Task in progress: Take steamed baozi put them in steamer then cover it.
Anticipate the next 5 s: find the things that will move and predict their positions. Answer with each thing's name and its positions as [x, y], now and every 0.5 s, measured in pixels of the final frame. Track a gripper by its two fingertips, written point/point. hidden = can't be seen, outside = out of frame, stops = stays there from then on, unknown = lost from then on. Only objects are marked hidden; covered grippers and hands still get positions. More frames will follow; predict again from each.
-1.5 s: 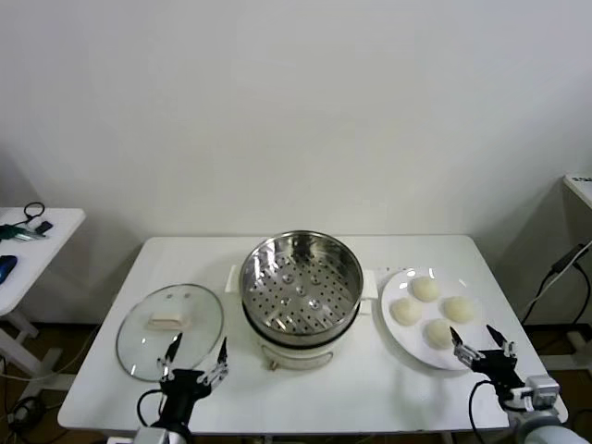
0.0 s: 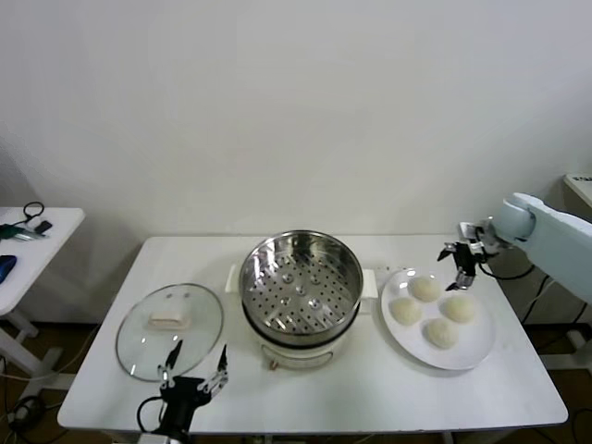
white baozi: [425, 289] [423, 288] [422, 288] [420, 275] [367, 238] [320, 240] [303, 259] [299, 263] stops
robot's left gripper: [181, 339]/[224, 344] [180, 341]/[222, 344] [179, 340]/[221, 344] [178, 338]/[220, 342] [179, 336]/[221, 340] [175, 335]/[218, 339] stops
robot's right gripper: [439, 264]/[446, 294] [429, 272]/[436, 300] [425, 277]/[431, 300] [414, 255]/[424, 277] [340, 212]/[364, 228] [296, 244]/[324, 250] [289, 259]/[315, 263] [285, 244]/[318, 254] [373, 222]/[396, 250] [410, 272]/[419, 304] [409, 293]/[414, 323]

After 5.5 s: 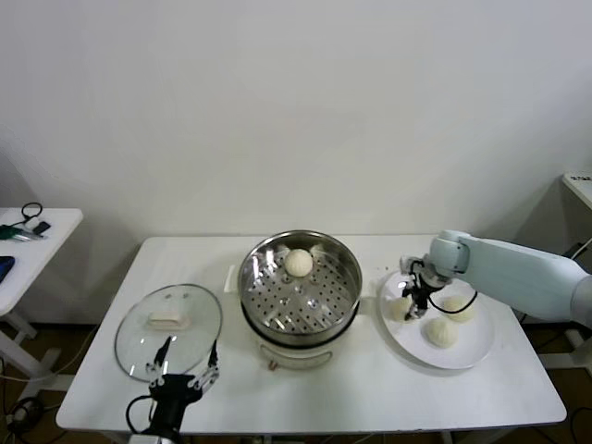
white baozi: [402, 310] [401, 272] [351, 277] [301, 281] [269, 286] stops
white baozi: [441, 333] [441, 333] [441, 333] [441, 333] [441, 333] [441, 333] [441, 333] [441, 333] [441, 332] [437, 319] [379, 236]
robot's right gripper: [405, 298]/[407, 319] [394, 244]/[397, 266] [311, 232]/[315, 257] [279, 268]/[282, 291] [274, 265]/[278, 298] [355, 239]/[363, 272] [439, 286]/[448, 320] [448, 312]/[455, 346] [441, 318]/[446, 348] [432, 299]/[438, 324] [357, 224]/[376, 247]

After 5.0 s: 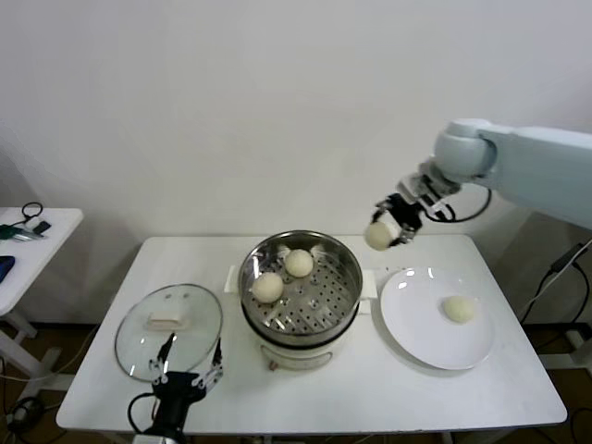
white baozi: [379, 236] [318, 275] [297, 315] stops
white baozi: [459, 309] [459, 309] [459, 309] [459, 309] [459, 309] [459, 309] [458, 309] [457, 300] [423, 258] [346, 242] [323, 279]
robot's right gripper: [357, 224]/[376, 247] [300, 277]/[329, 287] [282, 314]/[311, 319] [286, 283]/[323, 295] [412, 230]/[437, 258] [465, 270]/[481, 301] [459, 291]/[470, 321] [458, 296]/[465, 319] [416, 228]/[422, 253] [338, 235]/[343, 263] [324, 269]/[330, 295]

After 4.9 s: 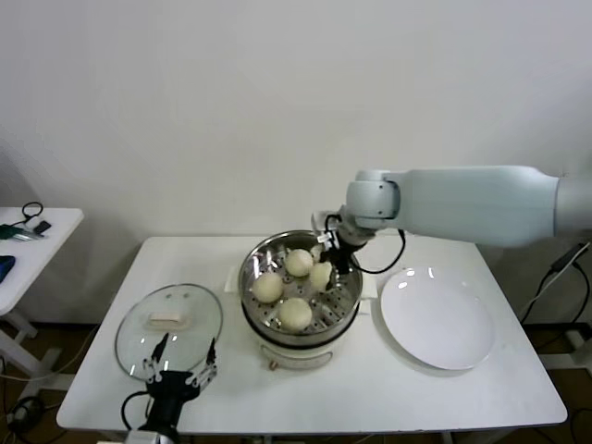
white baozi: [323, 277] [324, 289] stops
glass lid with white handle: [169, 332] [169, 332] [169, 332] [169, 332] [169, 332] [169, 332] [169, 332] [169, 332] [169, 332] [168, 333] [160, 321]
robot's left gripper: [168, 332]/[212, 336] [168, 332]/[213, 337] [168, 332]/[212, 337] [168, 321]/[211, 329] [154, 313]/[198, 321] [122, 306]/[163, 319] [146, 318]/[160, 336] [153, 313]/[160, 332] [151, 298]/[158, 316] [157, 304]/[161, 312] [154, 304]/[154, 306]
robot's right gripper: [323, 266]/[329, 292] [322, 271]/[329, 303] [330, 223]/[330, 257] [402, 185]/[382, 212] [435, 208]/[406, 225] [475, 291]/[442, 297] [482, 331]/[448, 334] [487, 349]/[452, 351] [489, 357]/[453, 358] stops

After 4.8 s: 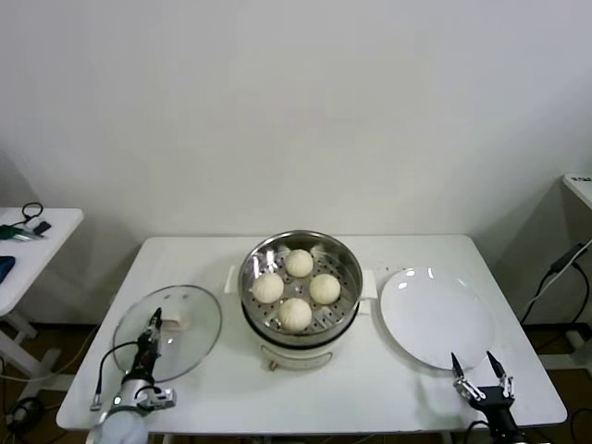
glass lid with white handle: [167, 333] [149, 302] [166, 280] [235, 271] [281, 271] [303, 278] [301, 282] stops
robot's left gripper: [158, 307]/[159, 309] [131, 286]/[133, 288] [135, 237]/[137, 240] [214, 230]/[215, 233] [281, 241]/[282, 243] [294, 245]/[295, 247] [289, 248]/[290, 250] [291, 248]/[292, 256] [281, 237]/[295, 261] [240, 245]/[271, 269] [121, 272]/[166, 278]

